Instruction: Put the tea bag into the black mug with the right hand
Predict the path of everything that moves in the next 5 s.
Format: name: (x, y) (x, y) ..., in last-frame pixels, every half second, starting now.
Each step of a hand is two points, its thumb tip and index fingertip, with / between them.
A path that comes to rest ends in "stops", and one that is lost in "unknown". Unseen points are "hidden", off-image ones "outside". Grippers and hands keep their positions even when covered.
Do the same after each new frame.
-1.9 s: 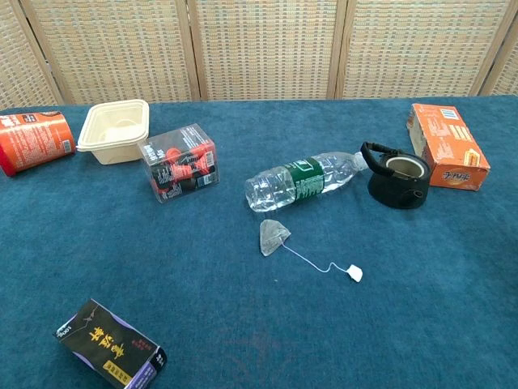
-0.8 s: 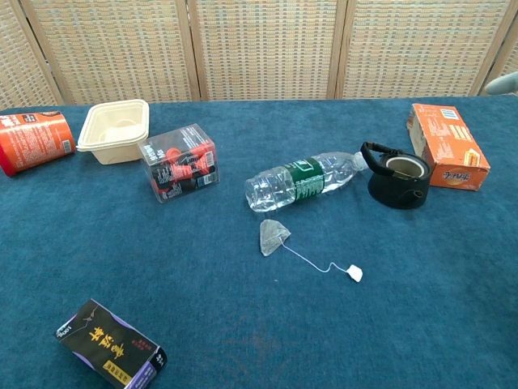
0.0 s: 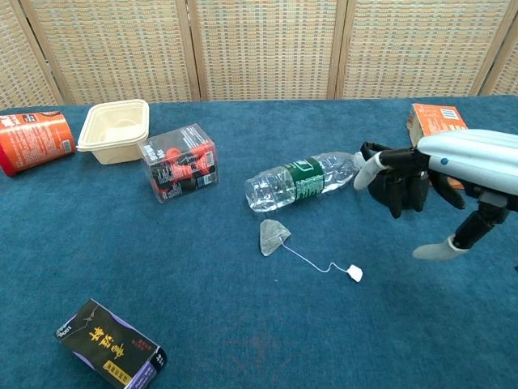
right robot hand: (414, 254)/(357, 187) (386, 270)/(346, 227) (367, 266)/(344, 245) (363, 279)/(344, 260) (362, 283)/(346, 266) (359, 285)/(344, 269) (356, 283)/(343, 268) (358, 280)/(349, 268) (359, 279)/(352, 269) (357, 277)/(353, 269) (353, 271)/(353, 266)

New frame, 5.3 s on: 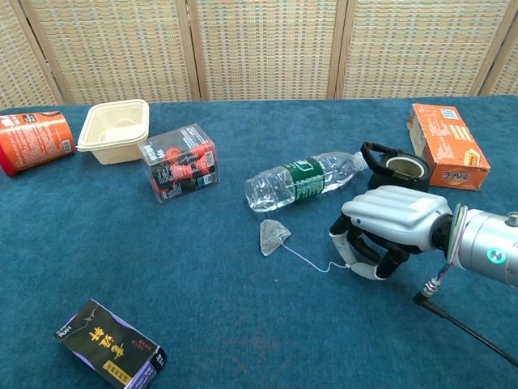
tea bag with string and tag: (274, 237) (274, 237) (278, 234) (324, 231) (352, 191) (377, 153) (400, 146) (406, 151) (400, 160) (401, 165) (404, 168)
right robot hand: (352, 267)/(352, 263) (354, 256)/(354, 252) (362, 210)/(363, 205) (371, 154)/(371, 150) (387, 92)/(387, 88) (409, 44)/(410, 40) (426, 35)/(427, 31) (434, 49)/(435, 44) (430, 72)/(431, 67) (425, 111)/(426, 106) (420, 153)/(421, 148)

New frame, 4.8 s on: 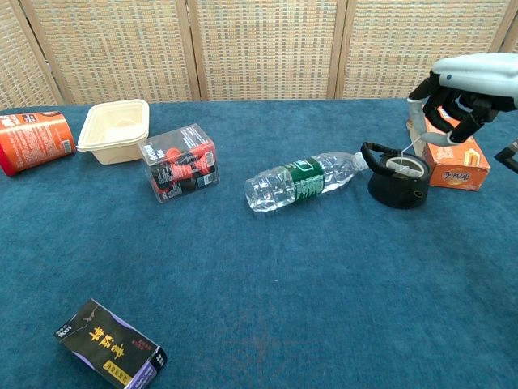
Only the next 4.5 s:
right robot hand: (422, 137)/(422, 132) (418, 176)/(418, 171) (409, 173)/(400, 173) (413, 162)/(394, 167) (416, 152)/(396, 164) (420, 152)/(401, 165) (428, 156)/(406, 166) (430, 135)/(405, 143) (472, 72)/(449, 64) outside

